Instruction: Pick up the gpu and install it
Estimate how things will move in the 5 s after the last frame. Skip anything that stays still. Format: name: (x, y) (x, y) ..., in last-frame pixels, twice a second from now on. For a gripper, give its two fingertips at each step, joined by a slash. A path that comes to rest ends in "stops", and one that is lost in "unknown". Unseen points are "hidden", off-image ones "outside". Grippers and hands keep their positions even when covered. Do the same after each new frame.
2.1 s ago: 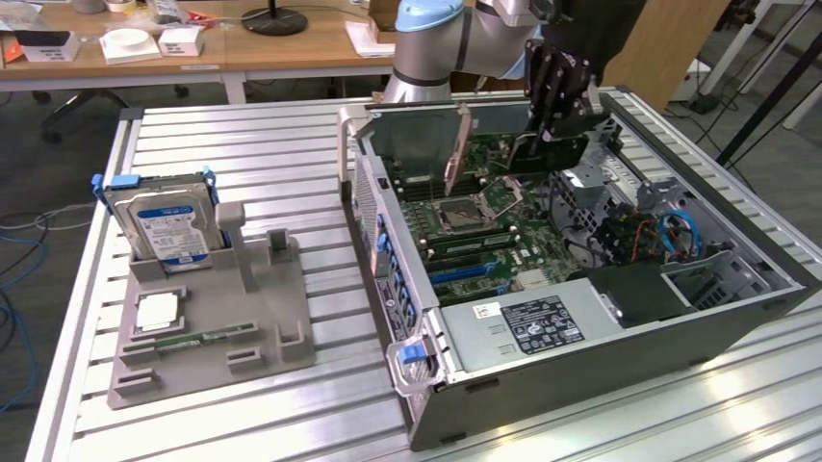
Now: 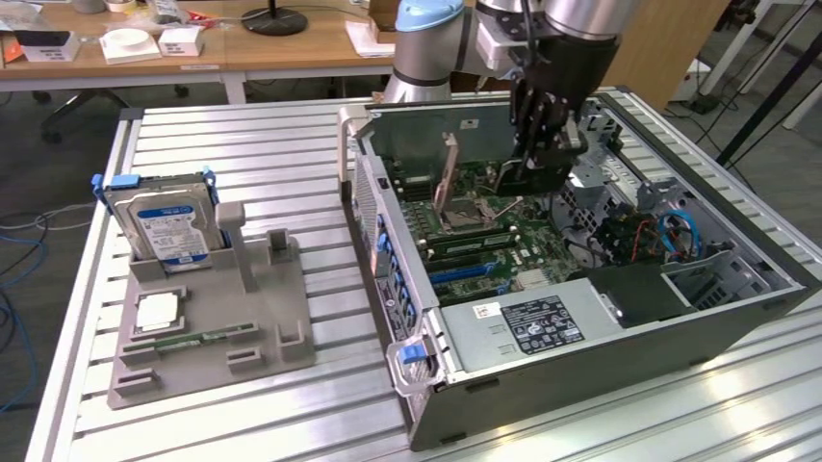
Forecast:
green graphics card with metal bracket: (506, 173) (504, 177) (503, 181) (502, 185) (501, 190) (499, 196) (496, 203) (493, 209) (490, 213) (487, 216) (484, 220)
gripper: (519, 169)/(524, 178) (517, 173)/(522, 183) (516, 175)/(521, 184) (516, 180)/(521, 189) (516, 184)/(521, 194) (512, 190)/(517, 200) (510, 198)/(515, 207) (504, 204)/(509, 213) (497, 210)/(502, 219) (490, 215)/(495, 225) (489, 216)/(494, 226)

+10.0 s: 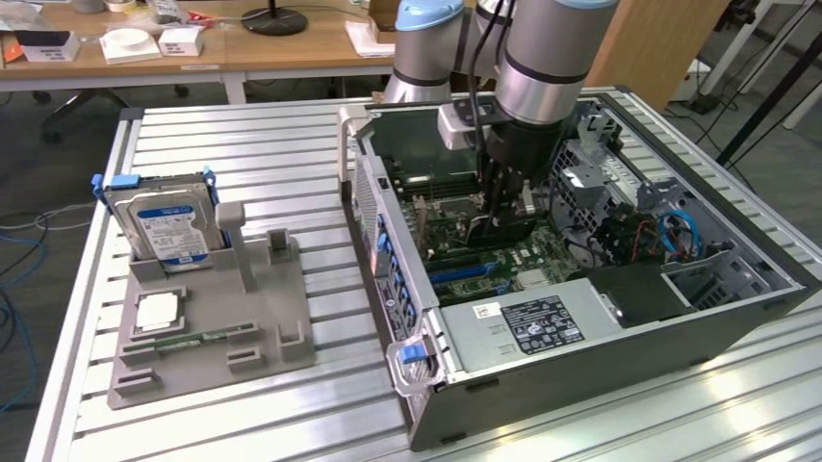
green graphics card with metal bracket: (478, 228) (477, 230) (476, 232) (474, 236) (474, 237) (474, 239) (473, 240) (473, 241) stops
gripper: (487, 223)/(492, 233) (487, 224)/(491, 233) (486, 226)/(491, 236) (484, 230)/(489, 240) (484, 233)/(488, 242) (484, 234)/(488, 243) (482, 234)/(486, 244) (482, 236)/(486, 245) (482, 238)/(487, 248) stops

